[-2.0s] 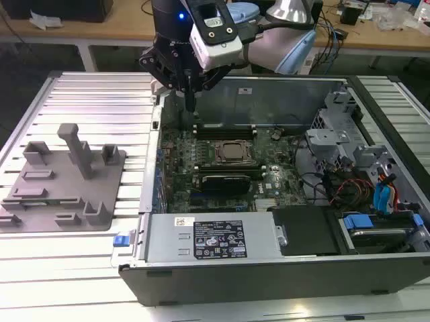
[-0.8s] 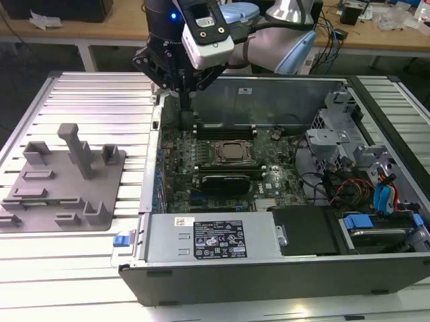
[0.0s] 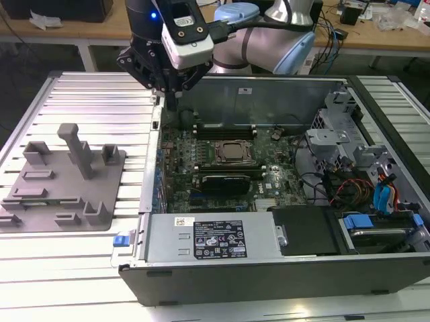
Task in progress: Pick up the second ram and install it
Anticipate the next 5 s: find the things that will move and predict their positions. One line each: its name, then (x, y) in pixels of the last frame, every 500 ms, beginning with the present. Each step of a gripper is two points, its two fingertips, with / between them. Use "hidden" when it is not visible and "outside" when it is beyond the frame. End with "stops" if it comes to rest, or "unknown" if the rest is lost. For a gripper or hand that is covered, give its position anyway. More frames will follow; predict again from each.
gripper: (172, 121)/(172, 121) (166, 121)/(166, 121) (159, 121)/(159, 121) (151, 121)/(151, 121) (142, 121)/(142, 121) (134, 121)/(134, 121) (125, 122)/(125, 122) (116, 122)/(116, 122) (104, 122)/(104, 122) (91, 123)/(91, 123) (83, 123)/(83, 123)

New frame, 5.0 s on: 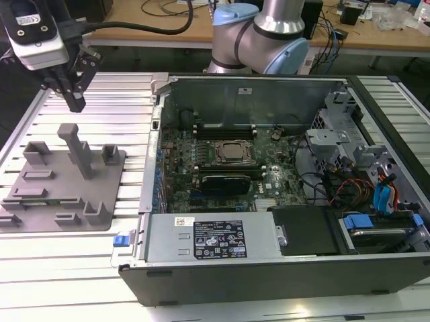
gripper: (83, 123)/(83, 123) (76, 124)/(76, 124) (69, 125)/(69, 125) (62, 126)/(62, 126) (54, 127)/(54, 127) (47, 130)/(47, 130) (40, 136)/(40, 136) (34, 141)/(34, 141) (29, 147)/(29, 147) (26, 152)/(26, 152) (24, 160)/(24, 160)

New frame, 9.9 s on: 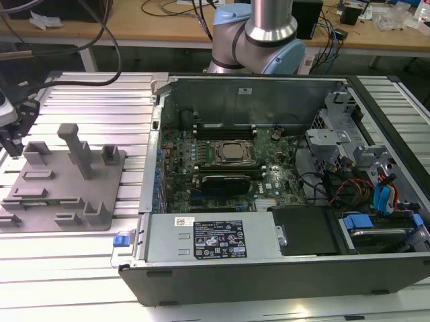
gripper: (22, 166)/(22, 166) (22, 167)/(22, 167) (21, 168)/(21, 168) (21, 169)/(21, 169) (21, 170)/(21, 170) (21, 171)/(21, 171) (22, 172)/(22, 172) (22, 173)/(22, 173) (23, 174)/(23, 174) stops

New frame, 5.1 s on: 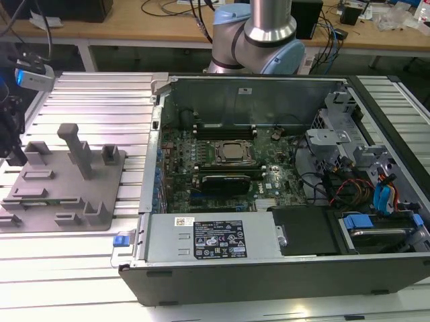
gripper: (25, 176)/(25, 176) (27, 179)/(27, 179) (28, 182)/(28, 182) (28, 184)/(28, 184) (30, 187)/(30, 187) (31, 189)/(31, 189) (32, 193)/(32, 193) (34, 198)/(34, 198) (34, 200)/(34, 200) (35, 201)/(35, 201) (38, 204)/(38, 204)

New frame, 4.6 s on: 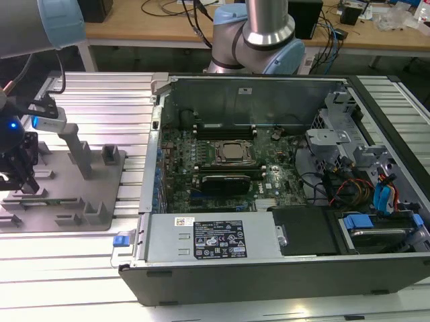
gripper: (36, 202)/(36, 202) (38, 204)/(38, 204) (36, 205)/(36, 205) (38, 201)/(34, 209) (39, 202)/(35, 210) (39, 205)/(35, 213) stops

